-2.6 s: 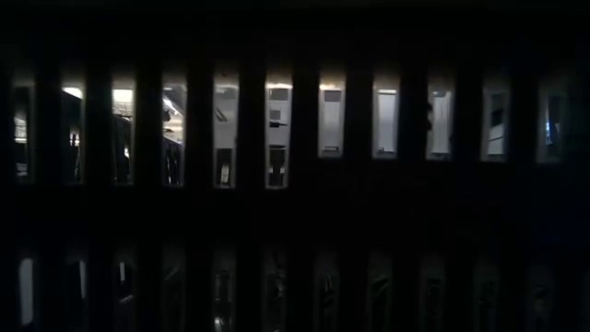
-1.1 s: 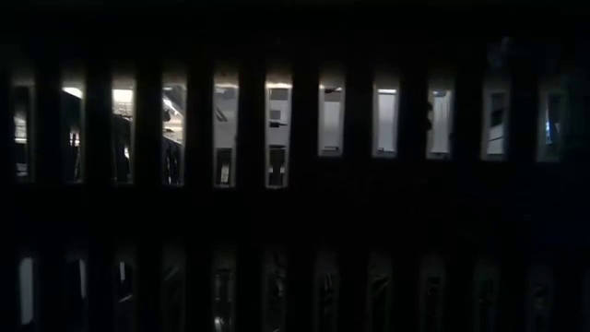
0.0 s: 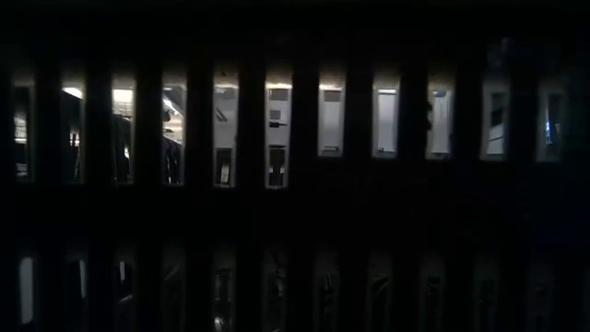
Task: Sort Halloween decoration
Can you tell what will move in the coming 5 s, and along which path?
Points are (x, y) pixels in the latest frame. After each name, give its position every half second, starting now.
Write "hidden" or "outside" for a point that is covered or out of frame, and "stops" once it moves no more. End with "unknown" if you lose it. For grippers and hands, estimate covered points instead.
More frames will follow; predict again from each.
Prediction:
black slotted plastic crate: (295, 175) (295, 175) (295, 175) (295, 175) (295, 175) (295, 175) (295, 175) (286, 175) (273, 175) stops

